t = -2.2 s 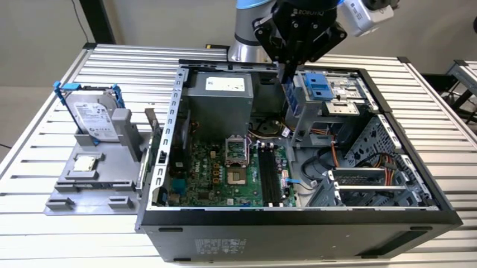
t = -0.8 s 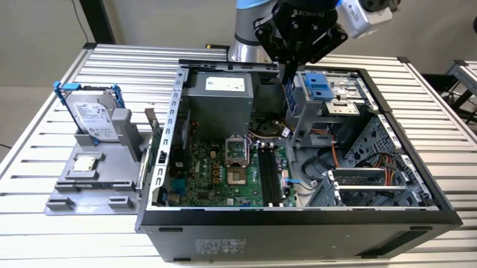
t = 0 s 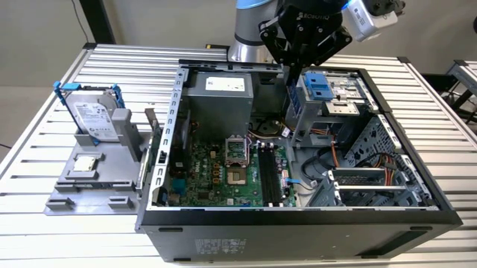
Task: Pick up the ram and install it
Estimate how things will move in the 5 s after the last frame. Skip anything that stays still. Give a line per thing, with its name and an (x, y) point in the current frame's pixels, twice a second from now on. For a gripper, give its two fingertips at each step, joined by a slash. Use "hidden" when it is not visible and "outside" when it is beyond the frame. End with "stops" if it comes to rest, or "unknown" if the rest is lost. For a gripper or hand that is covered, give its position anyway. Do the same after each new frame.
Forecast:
RAM stick: (291, 86) (292, 86) (293, 86) (294, 87) (294, 87) (294, 88) (294, 88) (294, 89) (293, 91) (292, 95) (291, 98)
gripper: (290, 82)/(290, 82) (290, 82)/(290, 82) (291, 82)/(291, 82) (292, 82)/(292, 82) (292, 83)/(292, 83) (292, 83)/(292, 83) (291, 84)/(291, 84) (291, 84)/(291, 84) (291, 85)/(291, 85) (290, 88)/(290, 88) (289, 92)/(289, 92)

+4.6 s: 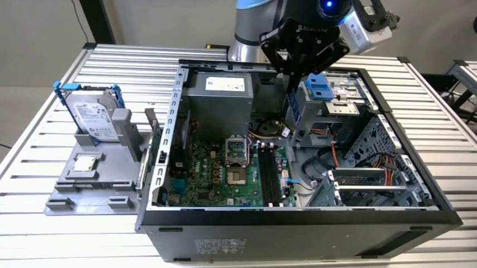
RAM stick: (292, 95) (291, 98) (290, 101) (289, 104) (288, 106) (287, 109) (286, 112) (286, 117) (286, 123) (286, 128) (285, 134)
gripper: (290, 89)/(290, 89) (289, 92)/(289, 92) (289, 93)/(289, 93) (288, 95)/(288, 95) (287, 98)/(287, 98) (286, 102)/(286, 102) (287, 104)/(287, 104) (286, 108)/(286, 108) (285, 112)/(285, 112) (285, 117)/(285, 117) (285, 124)/(285, 124)

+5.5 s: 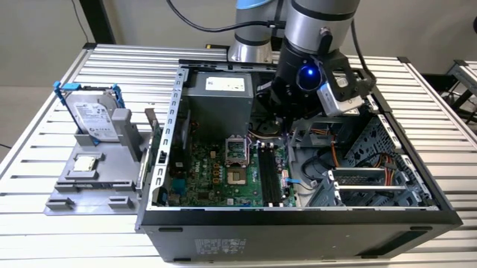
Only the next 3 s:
RAM stick: (285, 139) (285, 142) (285, 146) (285, 149) (284, 152) (284, 155) (283, 157)
gripper: (284, 128)/(284, 128) (285, 131)/(285, 131) (284, 135)/(284, 135) (285, 139)/(285, 139) (285, 142)/(285, 142) (284, 145)/(284, 145) (283, 148)/(283, 148)

